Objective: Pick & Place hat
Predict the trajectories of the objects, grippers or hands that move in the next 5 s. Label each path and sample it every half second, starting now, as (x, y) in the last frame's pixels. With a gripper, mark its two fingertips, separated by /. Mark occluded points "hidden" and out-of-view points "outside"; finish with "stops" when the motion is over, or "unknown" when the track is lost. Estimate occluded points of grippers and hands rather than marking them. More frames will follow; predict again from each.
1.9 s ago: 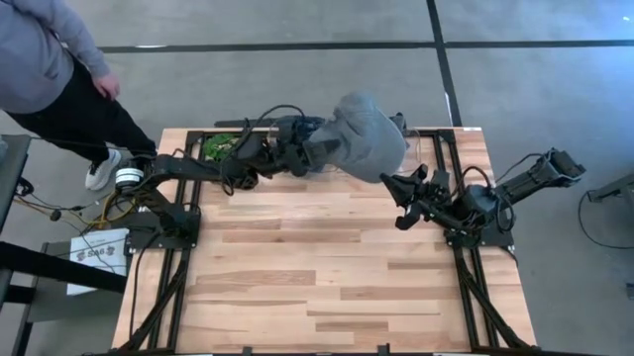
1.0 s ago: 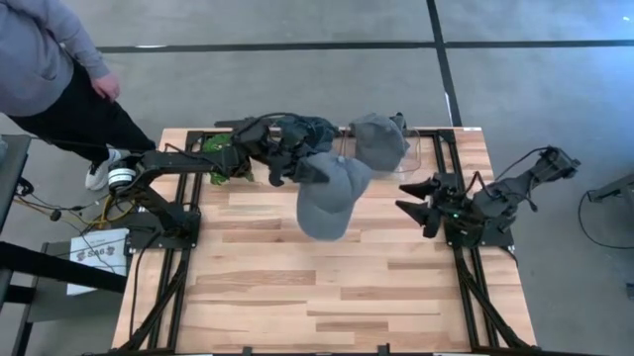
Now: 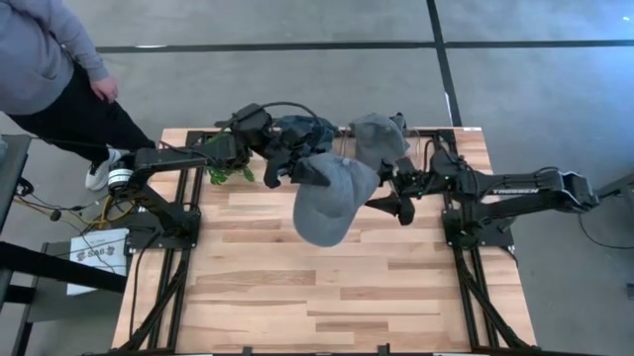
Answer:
gray baseball cap: (333, 196) (339, 193) (344, 189) (352, 177) (362, 159) (372, 140) stops
robot's left gripper: (329, 184)/(328, 185) (337, 181)/(337, 181) (341, 174)/(340, 175) (343, 167)/(339, 175) (329, 144)/(328, 152) (304, 118)/(304, 127) (304, 123)/(303, 132) (304, 122)/(303, 130) (304, 119)/(304, 127) (304, 125)/(304, 133) (306, 132)/(305, 139)
robot's right gripper: (365, 202)/(359, 185) (365, 205)/(356, 188) (359, 198)/(358, 197) (359, 197)/(359, 196) (385, 169)/(385, 169) (382, 150)/(382, 150) (375, 145)/(375, 145) (373, 155)/(373, 155) (377, 157)/(378, 154) (379, 155)/(383, 147) (391, 150)/(398, 139)

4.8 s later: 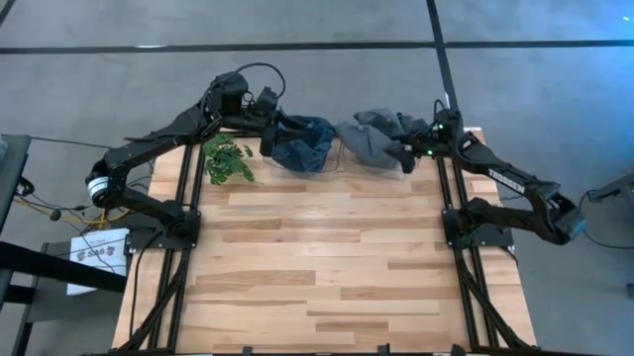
robot's left gripper: (305, 128)/(305, 135) (313, 145)/(313, 148) (318, 170)/(318, 170) (316, 202)/(316, 202) (273, 210)/(273, 210) (254, 211)/(254, 211) (247, 205)/(247, 205) (246, 208)/(246, 208) stops
robot's right gripper: (384, 151)/(390, 140) (403, 153)/(408, 141) (390, 178)/(390, 177) (379, 205)/(379, 205) (372, 211)/(372, 211) (361, 208)/(361, 208) stops

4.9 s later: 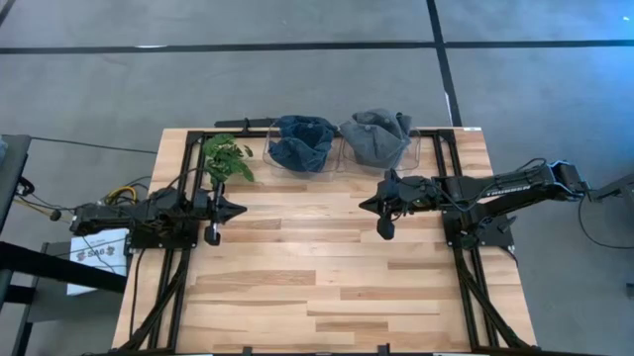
robot's right gripper: (359, 206)/(359, 206) (359, 207)/(359, 207) (360, 213)/(360, 213) (366, 223)/(366, 223) (381, 222)/(381, 222) (394, 216)/(394, 216) stops

